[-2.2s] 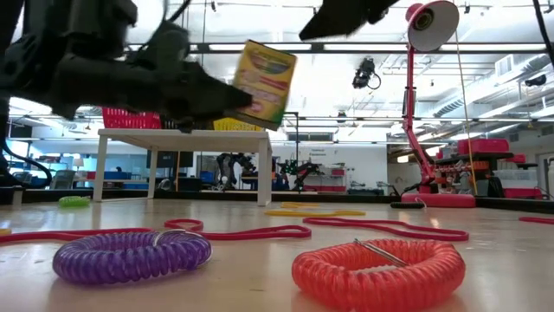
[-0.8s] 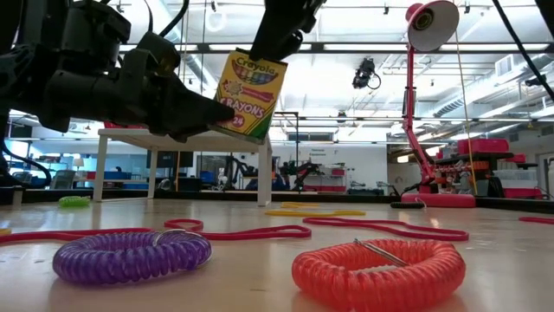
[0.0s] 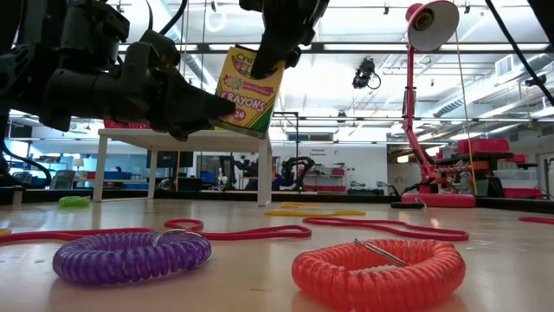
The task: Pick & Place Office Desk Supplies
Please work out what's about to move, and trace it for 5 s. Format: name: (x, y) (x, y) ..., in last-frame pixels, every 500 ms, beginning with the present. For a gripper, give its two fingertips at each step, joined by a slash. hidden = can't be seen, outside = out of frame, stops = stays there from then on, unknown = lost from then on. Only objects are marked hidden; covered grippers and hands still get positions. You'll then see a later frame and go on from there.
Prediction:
yellow Crayola crayon box: (248, 92) (258, 54) (259, 54) (253, 88) (251, 98) (250, 108) stops
robot's left gripper: (235, 112)/(234, 106) (221, 98)/(220, 85) (204, 107)/(201, 92) (216, 109)/(214, 95) (216, 112)/(215, 98) (216, 112)/(214, 97) (216, 112)/(214, 97) (216, 112)/(214, 97) (215, 58)/(214, 55) (232, 77)/(232, 77) (258, 107)/(258, 107)
robot's right gripper: (257, 75)/(257, 84) (269, 40)/(270, 47) (264, 45)/(266, 47) (259, 84)/(261, 85) (254, 93)/(255, 93) (251, 94)/(253, 94) (246, 89)/(249, 89) (251, 73)/(256, 71) (282, 67)/(282, 67) (320, 79)/(320, 80) (338, 79)/(338, 79)

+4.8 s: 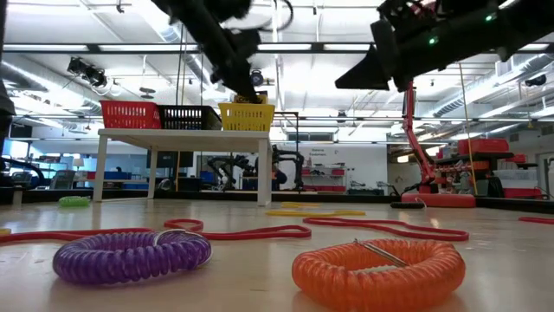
robot's left gripper: (255, 100)/(255, 100) (250, 116)/(250, 116) (248, 124)/(248, 124) (247, 124)/(247, 124) (251, 90)/(251, 90) (252, 47)/(252, 47) (243, 74)/(243, 73) (255, 129)/(253, 125) (219, 189)/(203, 184) (219, 231)/(205, 235) (244, 143)/(244, 143)
robot's right gripper: (336, 84)/(336, 84) (338, 78)/(339, 78) (338, 78)/(339, 78) (338, 78)/(339, 78) (338, 78)/(338, 78) (337, 79)/(337, 80) (338, 93)/(338, 93) (352, 102)/(352, 102) stops

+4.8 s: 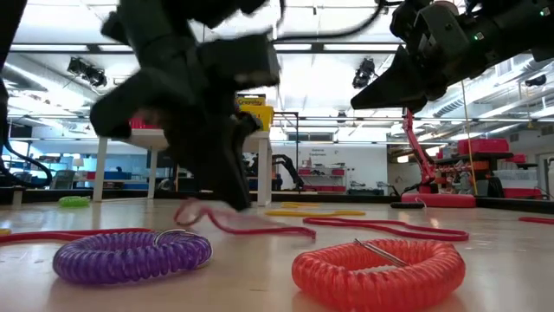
red rubber band: (241, 223) (229, 230) (227, 231) (227, 231) (222, 232) (220, 207) (217, 182) (185, 126) (151, 88) (138, 85) (135, 94)
robot's left gripper: (241, 205)/(241, 205) (233, 47)/(233, 46) (199, 60)/(197, 56) (202, 214)/(182, 219) (202, 199)/(177, 201) (188, 227)/(162, 233) (206, 184)/(205, 184) (185, 75)/(185, 75) (153, 56)/(153, 56) (137, 52)/(137, 52) (142, 70)/(142, 70)

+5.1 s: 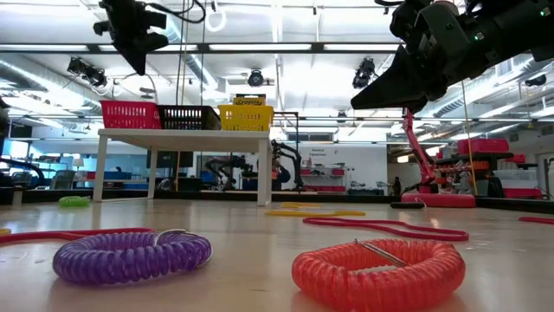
red rubber band: (135, 96) (125, 102) (129, 105) (138, 106) (133, 113) hidden hidden hidden hidden hidden hidden
purple coil keychain: (132, 257) (132, 257) (132, 257) (132, 257) (132, 257) (132, 257) (132, 257) (132, 257) (132, 257) (127, 243) (177, 75)
robot's left gripper: (141, 74)/(142, 74) (134, 85)/(139, 86) (135, 92)/(147, 94) (146, 88)/(158, 90) (137, 82)/(154, 85) (176, 61)/(181, 60) (216, 66)/(214, 61) (193, 110)/(185, 101) (156, 202)/(131, 199) (151, 241)/(136, 246) (193, 48)/(193, 46)

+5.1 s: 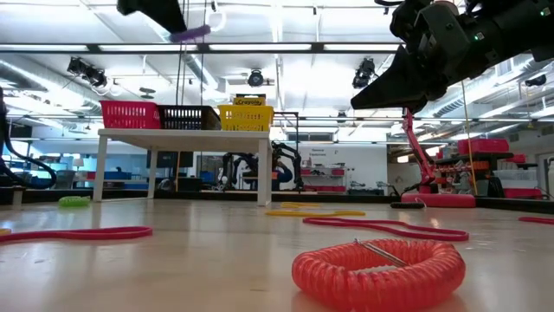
red rubber band: (69, 235) (69, 235) (69, 235) (69, 235) (69, 235) (69, 235) (69, 235) (69, 235) (69, 235) (69, 235) (68, 224)
robot's left gripper: (187, 40)/(187, 39) (182, 78)/(182, 78) (188, 113)/(191, 113) (196, 92)/(203, 90) (236, 58)/(235, 50) (232, 96)/(228, 90) (251, 125)/(249, 120) (271, 135)/(269, 132) (121, 171)/(110, 165) (62, 194)/(52, 190) (42, 240)/(32, 243)
robot's right gripper: (353, 104)/(353, 104) (353, 104)/(353, 104) (353, 104)/(353, 104) (353, 104)/(353, 104) (353, 104)/(353, 104) (348, 99)/(348, 99) (352, 119)/(352, 119) (369, 130)/(369, 131) (359, 120)/(358, 120) stops

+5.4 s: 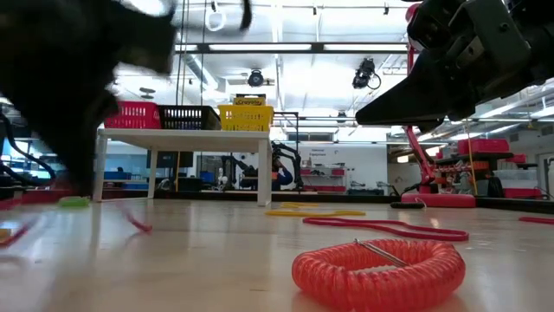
red rubber band: (68, 215) (130, 175) (152, 198) (134, 214) (131, 218) (139, 200) (152, 94) (147, 82) (140, 93) (136, 100) (133, 104)
robot's left gripper: (90, 190)/(90, 190) (178, 105)/(178, 105) (164, 173)/(163, 174) (137, 200)/(116, 207) (144, 209)/(119, 220) (125, 207)/(124, 207) (164, 63)/(164, 63) (134, 65)/(134, 65) (139, 89)/(140, 89) (135, 102)/(139, 102) (132, 93)/(142, 91)

